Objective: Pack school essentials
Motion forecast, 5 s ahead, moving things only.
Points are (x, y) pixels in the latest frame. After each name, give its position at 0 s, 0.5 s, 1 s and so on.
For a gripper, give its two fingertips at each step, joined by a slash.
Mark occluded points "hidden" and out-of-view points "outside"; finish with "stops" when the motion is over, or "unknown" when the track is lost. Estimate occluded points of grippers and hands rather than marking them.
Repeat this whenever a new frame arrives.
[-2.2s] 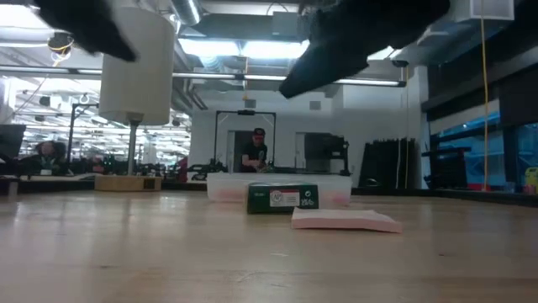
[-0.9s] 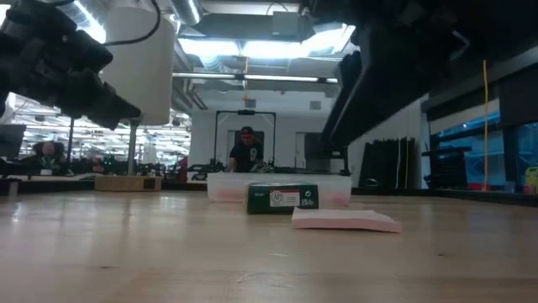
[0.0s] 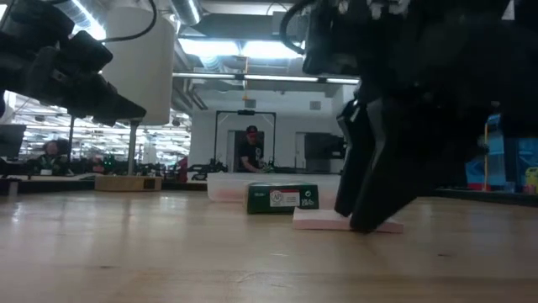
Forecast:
pink sticky note pad: (346, 220) (346, 220) (346, 212) (345, 204) (345, 196) (345, 218) (345, 218) (345, 218) (327, 218) (316, 218) (314, 219)
robot's right gripper: (354, 243)/(340, 224) (357, 272)/(348, 250) (355, 256)/(354, 252) (360, 218)/(360, 218) (348, 192)/(348, 192) (334, 109)/(334, 109) (370, 195)/(364, 187) (355, 225)/(350, 210) (342, 229)/(338, 217) (325, 227)/(325, 216) (326, 228)/(326, 219)

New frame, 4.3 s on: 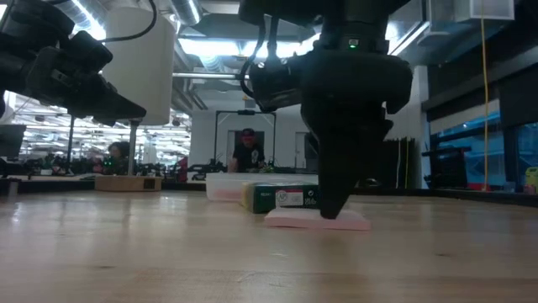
robot's right gripper: (328, 228)/(327, 216) (323, 227)/(325, 216) (317, 227)/(318, 215) (308, 226)/(312, 212) (323, 232)/(315, 215) (325, 233)/(319, 218) (325, 226)/(318, 214) (317, 222)/(317, 213) (319, 221)/(317, 214) (316, 226)/(315, 214) (309, 236)/(311, 215)

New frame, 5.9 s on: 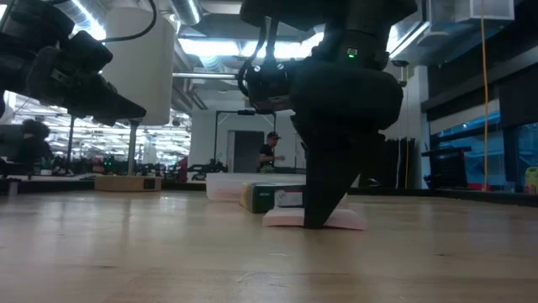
pink sticky note pad: (314, 217) (314, 217) (314, 217) (314, 217) (314, 217) (313, 216) (313, 215) (311, 207) (306, 190) (293, 140) (281, 148)
robot's right gripper: (318, 252)/(319, 230) (317, 253)/(320, 231) (307, 240)/(311, 213) (319, 245)/(316, 218) (318, 240)/(316, 220) (317, 255)/(316, 232) (310, 260)/(311, 232) (303, 250)/(307, 229) (305, 240)/(307, 230) (290, 160)/(290, 159) (269, 130)/(271, 129)

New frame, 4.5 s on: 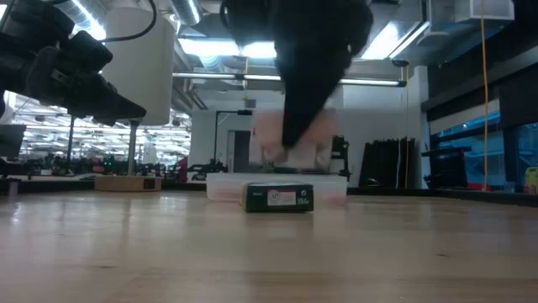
pink sticky note pad: (293, 140) (281, 148) (276, 155) (275, 162) (273, 169) (274, 174) (274, 180) stops
robot's right gripper: (290, 160)/(290, 159) (269, 130)/(271, 129) (276, 169)/(280, 165) (266, 166)/(274, 159) (259, 169)/(274, 160) (276, 136)/(291, 131) (292, 176)/(296, 167) (248, 165)/(283, 163) (241, 160)/(279, 161) (242, 162)/(279, 162) (231, 160)/(270, 164)

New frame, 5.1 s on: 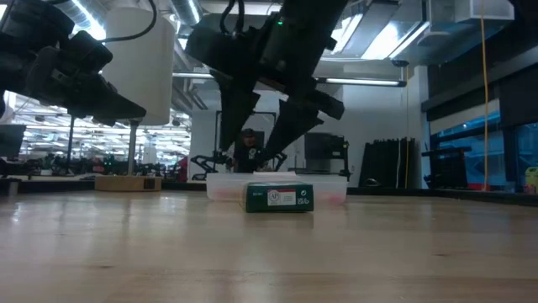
green and yellow crayon box: (277, 197) (277, 197) (277, 198) (280, 197) (282, 197) (284, 197) (284, 197) (284, 197) (284, 197) (277, 190) (268, 180)
robot's right gripper: (225, 158)/(266, 165) (239, 160)/(295, 167) (239, 181)/(295, 190) (240, 183)/(299, 191) (240, 159)/(297, 165) (248, 178)/(305, 183) (253, 184)/(310, 187) (257, 212)/(315, 210) (253, 207)/(309, 205) (259, 209)/(294, 207) (253, 212)/(289, 210)

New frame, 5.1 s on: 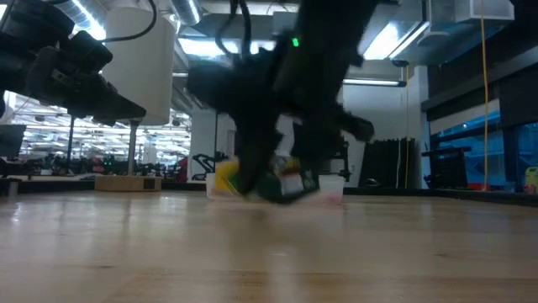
green and yellow crayon box: (266, 178) (278, 129) (269, 140) (263, 151) (262, 152) (262, 158) (264, 175) stops
robot's right gripper: (249, 203)/(284, 202) (248, 123)/(273, 119) (274, 159)/(289, 152) (261, 161)/(279, 155) (263, 162)/(277, 157) (262, 163)/(277, 157) (265, 144)/(282, 137) (269, 91)/(287, 86) (291, 76)/(303, 77) (351, 73)/(342, 88) (349, 72)/(345, 88)

